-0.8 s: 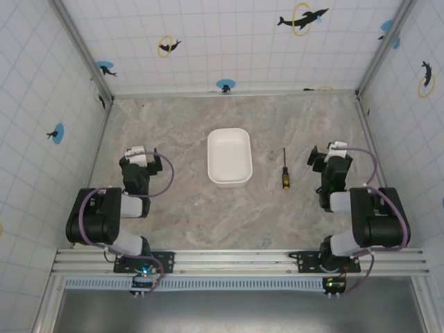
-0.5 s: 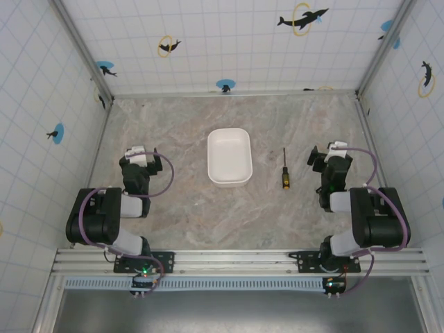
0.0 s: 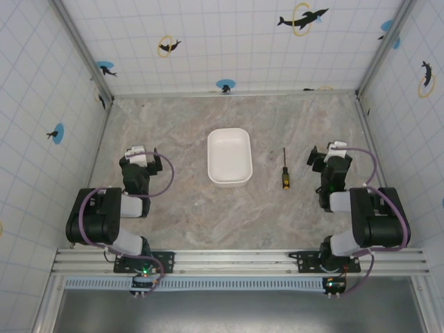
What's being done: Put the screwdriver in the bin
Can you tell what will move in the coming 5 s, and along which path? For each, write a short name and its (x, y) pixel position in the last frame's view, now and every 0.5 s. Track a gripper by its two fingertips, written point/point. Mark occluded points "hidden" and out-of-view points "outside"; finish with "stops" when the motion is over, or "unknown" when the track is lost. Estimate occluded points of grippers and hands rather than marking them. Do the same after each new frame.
black and yellow screwdriver: (285, 171) (285, 171) (285, 171) (285, 171) (285, 171) (285, 171) (285, 171) (286, 171) (274, 153) (260, 131) (245, 122)
robot's left gripper: (131, 152)/(155, 149) (131, 152)/(155, 149) (131, 152)/(155, 149) (130, 150)/(154, 148) (163, 139)/(183, 141) (183, 164)/(199, 166) (188, 169)/(204, 172) (190, 171)/(205, 174) (190, 173)/(205, 175) (187, 171)/(203, 174) (183, 170)/(201, 173)
robot's right gripper: (316, 146)/(340, 151) (316, 146)/(340, 151) (318, 147)/(343, 153) (317, 141)/(342, 147) (288, 154)/(310, 158) (278, 175)/(297, 179) (278, 173)/(293, 175) (281, 176)/(289, 176) (282, 176)/(287, 176) (276, 147)/(282, 149) (239, 128)/(246, 129)

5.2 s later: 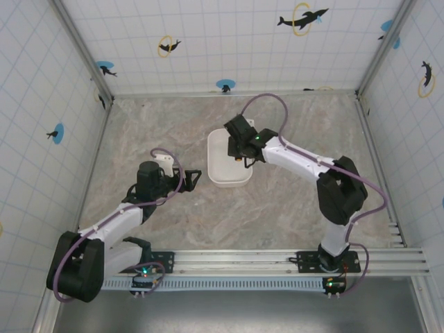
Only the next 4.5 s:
black and yellow screwdriver: (238, 139) (232, 149) (229, 155) (229, 159) (228, 163) stops
robot's left gripper: (182, 170)/(200, 172) (181, 170)/(199, 172) (180, 171)/(198, 173) (178, 169)/(197, 172) (177, 169)/(196, 171) (170, 162)/(191, 163) (141, 141)/(166, 140) (123, 153)/(147, 148) (126, 154)/(149, 150) (135, 152)/(158, 151)
robot's right gripper: (235, 146)/(241, 146) (229, 156)/(235, 156) (226, 161)/(232, 161) (226, 165)/(232, 165) (224, 167)/(234, 167) (222, 159)/(239, 157) (275, 125)/(296, 122) (320, 147)/(341, 151) (313, 148)/(333, 151) (315, 147)/(339, 151)

